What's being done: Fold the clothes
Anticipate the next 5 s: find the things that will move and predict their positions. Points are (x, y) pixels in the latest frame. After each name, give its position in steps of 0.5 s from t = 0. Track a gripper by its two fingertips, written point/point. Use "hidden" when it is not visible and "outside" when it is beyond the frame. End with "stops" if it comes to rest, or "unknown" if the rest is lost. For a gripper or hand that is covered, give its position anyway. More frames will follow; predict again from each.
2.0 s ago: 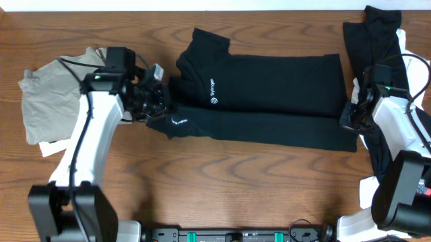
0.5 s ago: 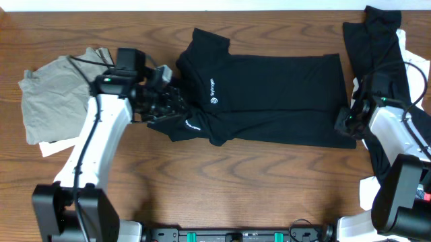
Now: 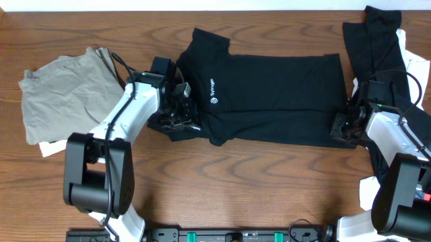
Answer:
black t-shirt with white logo: (256, 97) (256, 97) (255, 97) (255, 97) (256, 97) (256, 97) (256, 97) (256, 97) (255, 97) (254, 97) (243, 103)
robot's left gripper: (186, 126)/(201, 124) (199, 120)/(199, 120) (204, 86)/(206, 86) (188, 101)/(201, 97) (209, 124)/(222, 120) (215, 116)/(219, 114) (222, 90)/(229, 86) (208, 106)/(224, 100) (174, 116)/(191, 110) (168, 124)/(185, 119) (154, 151)/(170, 143)

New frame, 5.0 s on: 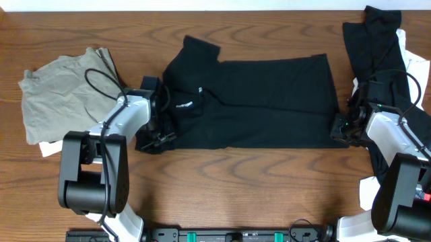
black t-shirt with white logo: (244, 102) (237, 112) (236, 114) stops
robot's left gripper: (154, 149)/(171, 142) (150, 169)/(168, 162) (140, 111)/(168, 102) (146, 58)/(171, 51) (157, 54)/(176, 50) (162, 59)/(178, 57) (179, 62)/(180, 62) (171, 58)/(172, 58) (180, 67)/(181, 67) (185, 68)/(186, 68) (185, 68)/(186, 68)
robot's right gripper: (336, 133)/(346, 137) (335, 135)/(346, 140) (359, 89)/(379, 95) (355, 102)/(376, 107) (354, 105)/(375, 109) (354, 106)/(375, 110) (357, 106)/(372, 109) (325, 71)/(346, 73) (303, 65)/(327, 65) (295, 60)/(319, 59) (303, 61)/(315, 61)

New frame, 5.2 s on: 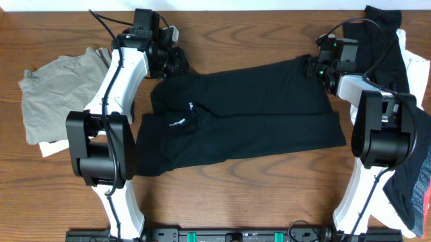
black t-shirt with white logo: (237, 116) (237, 116) (240, 123) (240, 130) (241, 133) stops
robot's left gripper: (185, 68)/(185, 68) (183, 70)/(184, 70) (176, 73)/(177, 73) (168, 103)/(169, 102) (169, 128)/(169, 127) (170, 147)/(176, 145) (171, 139)/(179, 137) (173, 127)/(181, 125) (173, 133)/(181, 131) stops
robot's right gripper: (309, 62)/(309, 62) (319, 68)/(319, 68) (343, 68)/(343, 68) (346, 106)/(346, 106) (348, 109)/(348, 109) (348, 108)/(348, 108) (348, 108)/(349, 108) (346, 112)/(350, 113) (341, 123)/(360, 128) (331, 127)/(333, 128) (336, 129)/(336, 129)

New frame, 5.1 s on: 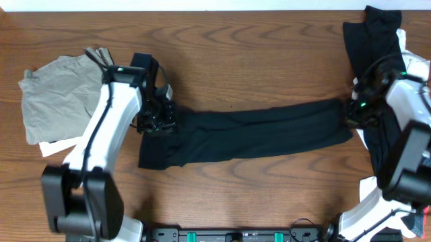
black t-shirt with white logo: (242, 134) (253, 133) (242, 134) (240, 134) (240, 134) (240, 134) (240, 134) (240, 134) (236, 134) (227, 135) (218, 135)
robot's left gripper: (172, 131)/(178, 130) (170, 129)/(177, 128) (170, 129)/(177, 128) (170, 129)/(177, 128) (165, 130)/(183, 126) (168, 137)/(187, 134) (174, 133)/(192, 132) (175, 141)/(194, 140) (179, 141)/(198, 140) (193, 143)/(194, 143) (163, 139)/(163, 138)
robot's right gripper: (347, 123)/(347, 123) (348, 113)/(348, 113) (290, 113)/(290, 113) (262, 129)/(274, 125) (272, 123)/(285, 120) (273, 122)/(286, 119) (273, 122)/(285, 119) (273, 122)/(285, 119) (273, 122)/(285, 119) (274, 122)/(285, 119) (286, 116)/(297, 115)

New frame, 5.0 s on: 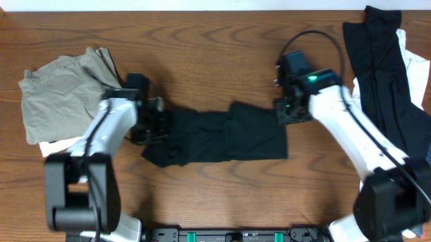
black t-shirt with white logo: (218, 135) (199, 123) (215, 126) (219, 128) (215, 123) (215, 123) (223, 129) (232, 135) (231, 134) stops
robot's left gripper: (163, 139)/(163, 138) (149, 111)/(149, 111) (217, 111)/(218, 111) (211, 115)/(213, 115) (183, 87)/(185, 87) (184, 90)/(186, 91) (214, 107)/(215, 108) (232, 127)/(239, 132) (229, 136)/(234, 141) (197, 103)/(210, 107) (196, 106)/(209, 111)
robot's right gripper: (286, 116)/(297, 115) (319, 117)/(331, 118) (320, 119)/(332, 120) (320, 120)/(332, 120) (320, 120)/(332, 120) (314, 120)/(326, 121) (313, 120)/(325, 121) (313, 120)/(325, 121) (312, 120)/(325, 121) (273, 135)/(288, 135) (236, 159)/(247, 158)

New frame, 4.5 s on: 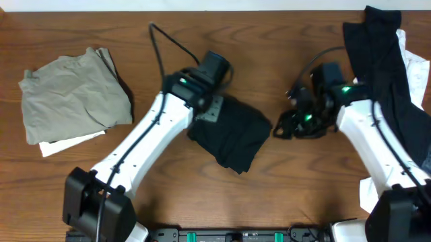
black t-shirt with white logo: (230, 133) (229, 133) (230, 136) (229, 138) (229, 138) (229, 139) (228, 139) (230, 144) (226, 160) (222, 169) (222, 169)
robot's left gripper: (197, 103)/(210, 107) (196, 106)/(209, 111) (199, 116)/(212, 120) (197, 123)/(209, 128) (192, 136)/(204, 140) (193, 103)/(206, 107) (212, 82)/(227, 89) (211, 118)/(217, 121) (197, 153)/(198, 153) stops
robot's right gripper: (273, 135)/(288, 135) (236, 159)/(247, 158) (242, 168)/(242, 168) (253, 183)/(258, 182) (259, 165)/(264, 164) (269, 145)/(272, 145) (255, 143)/(257, 143) (252, 143)/(255, 142) (262, 120)/(274, 120) (247, 144)/(259, 144) (250, 146)/(250, 146)

